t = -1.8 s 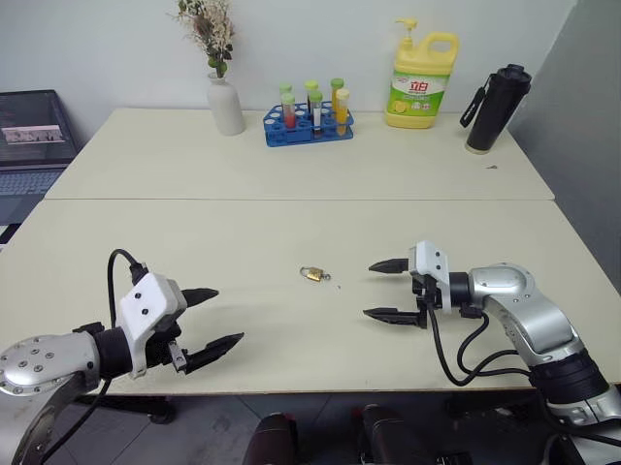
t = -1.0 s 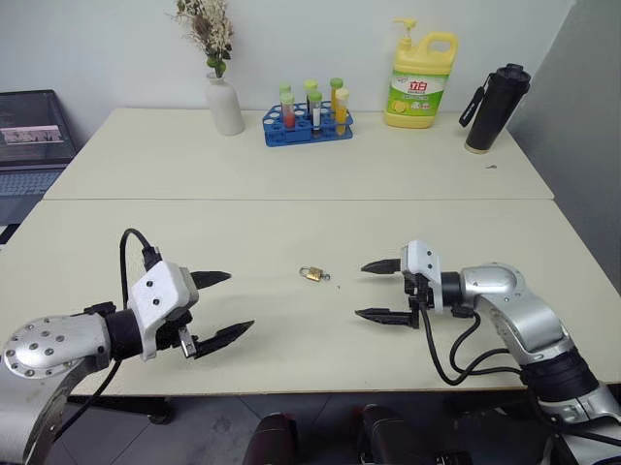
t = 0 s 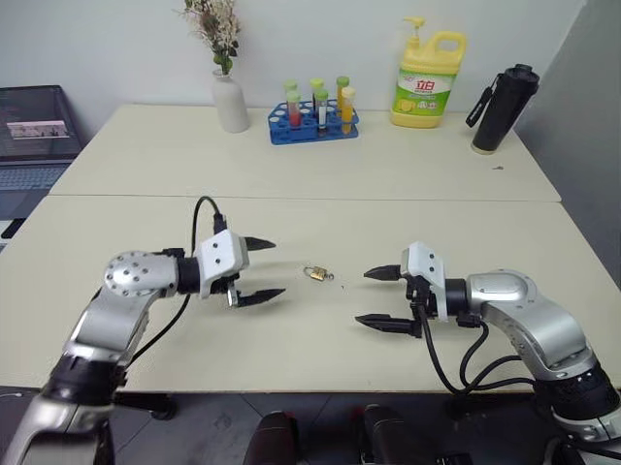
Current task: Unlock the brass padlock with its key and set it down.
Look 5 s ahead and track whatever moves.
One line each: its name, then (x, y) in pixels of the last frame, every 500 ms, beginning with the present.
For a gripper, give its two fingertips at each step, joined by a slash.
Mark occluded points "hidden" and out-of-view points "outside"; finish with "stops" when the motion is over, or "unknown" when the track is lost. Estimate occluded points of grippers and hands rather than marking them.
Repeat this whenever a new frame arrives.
left gripper: (276, 245)/(285, 290) (307, 248)/(306, 289) (320, 254)/(317, 293) (326, 266)/(323, 286) (321, 276)/(320, 282) (314, 282)/(315, 293) (314, 268)/(314, 294) (316, 255)/(314, 293) (318, 266)/(316, 290) (315, 274)/(313, 287) (317, 265)/(314, 278)
right gripper: (364, 275)/(355, 318) (371, 281)/(358, 322) (377, 276)/(362, 315) (379, 274)/(363, 311) (379, 272)/(362, 309) (378, 270)/(362, 308) (376, 274)/(361, 313) (375, 278)/(360, 318) (379, 281)/(363, 320) (379, 281)/(364, 321) (377, 272)/(362, 313)

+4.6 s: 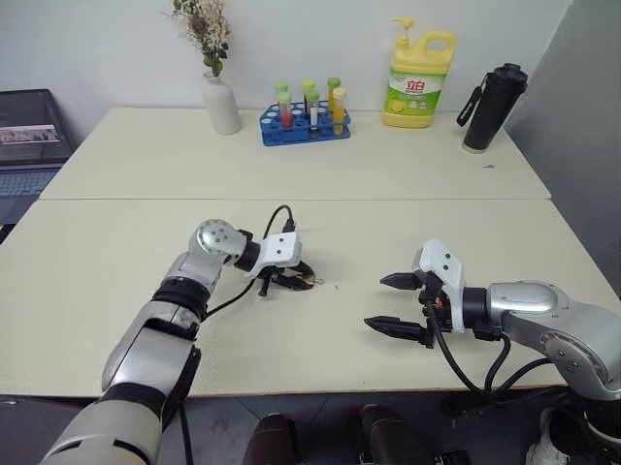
brass padlock: (305, 278) (307, 268) (309, 258) (310, 250) (312, 250) (313, 249) (313, 249) (313, 249) (312, 246) stops
small silver key: (319, 281) (322, 270) (325, 259) (328, 251) (329, 252) (330, 250) (330, 250) (330, 250) (329, 247) stops
left gripper: (314, 275)/(312, 287) (317, 263)/(315, 275) (320, 250)/(317, 264) (322, 240)/(319, 255) (323, 240)/(321, 255) (324, 239)/(321, 254) (324, 239)/(321, 254) (323, 239)/(321, 254) (322, 236)/(320, 251) stops
right gripper: (379, 281)/(364, 321) (376, 270)/(361, 311) (372, 259)/(358, 301) (364, 251)/(351, 293) (342, 243)/(330, 277) (328, 245)/(321, 265) (327, 248)/(324, 257) (327, 249)/(325, 256) (325, 245)/(322, 260) (327, 243)/(325, 252) (326, 242)/(325, 251)

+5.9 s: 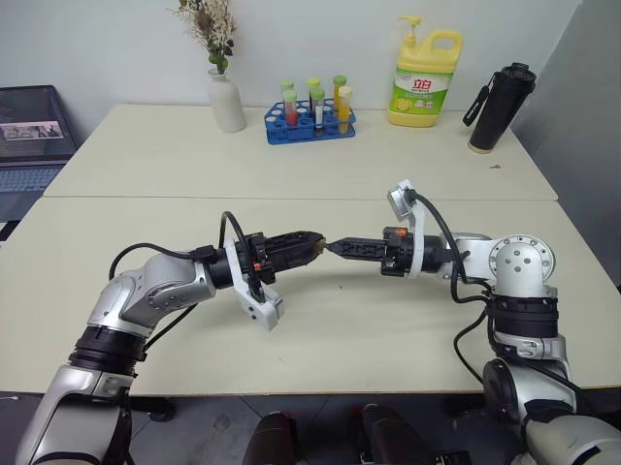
brass padlock: (313, 246) (311, 243) (311, 241) (311, 239) (312, 239) (312, 239) hidden (324, 234) (338, 231) (335, 234) (334, 236)
left gripper: (323, 236)/(320, 251) (322, 234)/(319, 248) (321, 232)/(319, 246) (320, 231)/(318, 245) (321, 231)/(318, 245) (322, 231)/(319, 246) (320, 229)/(318, 252) (305, 226)/(309, 258) (297, 235)/(303, 253) (310, 250)/(311, 253) (310, 251)/(311, 254)
right gripper: (328, 245)/(326, 247) (325, 243)/(322, 252) (326, 241)/(321, 260) (323, 238)/(316, 260) (317, 236)/(311, 250) (315, 237)/(311, 246) (314, 237)/(311, 244) (325, 232)/(321, 238) (340, 229)/(336, 235) (338, 233)/(334, 239) (337, 234)/(333, 241)

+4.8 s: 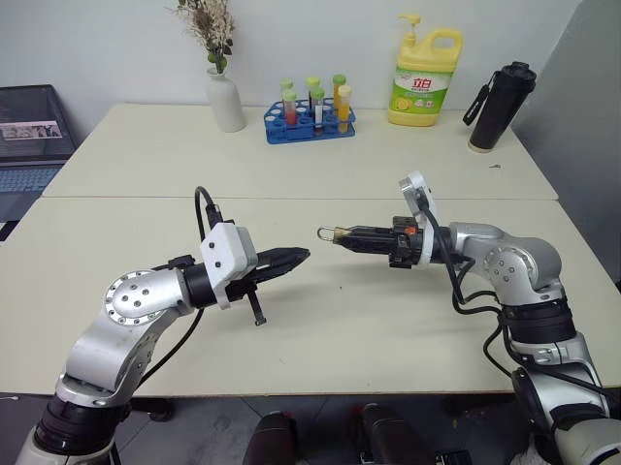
left gripper: (309, 251)/(310, 254) (313, 251)/(314, 254) (316, 249)/(317, 251) (318, 243)/(319, 246) (321, 245)/(322, 248) (324, 247)/(325, 250) (320, 227)/(321, 230) (317, 197)/(318, 200) (325, 212)/(325, 215) (326, 238)/(327, 241) (328, 248)/(328, 251)

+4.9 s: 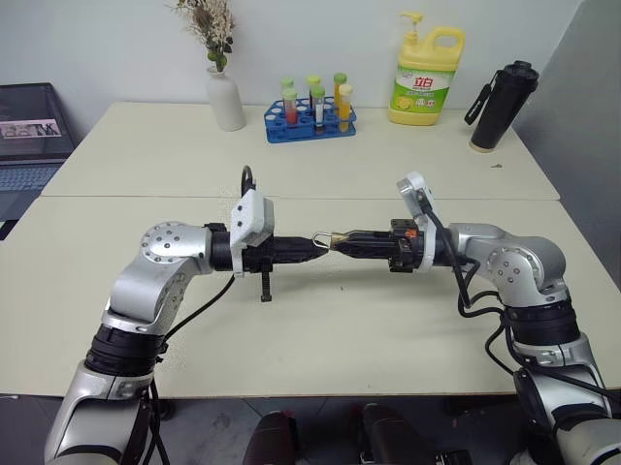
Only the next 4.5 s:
brass padlock: (330, 240) (332, 239) (334, 242) (334, 241) (334, 240) (341, 240) (336, 282) (330, 291) stops
left gripper: (328, 249)/(328, 252) (330, 245)/(330, 249) (325, 232)/(325, 236) (325, 227)/(326, 231) (326, 222)/(327, 226) (290, 255)/(295, 278) (287, 271)/(292, 330) (282, 281)/(288, 340) (271, 282)/(281, 338) (257, 281)/(272, 333)
right gripper: (335, 238)/(331, 246) (336, 238)/(332, 246) (336, 241)/(332, 250) (336, 242)/(332, 250) (336, 242)/(332, 250) (343, 242)/(340, 250) (338, 283)/(335, 290) (330, 292)/(327, 298) (357, 276)/(352, 297) (390, 255)/(383, 294)

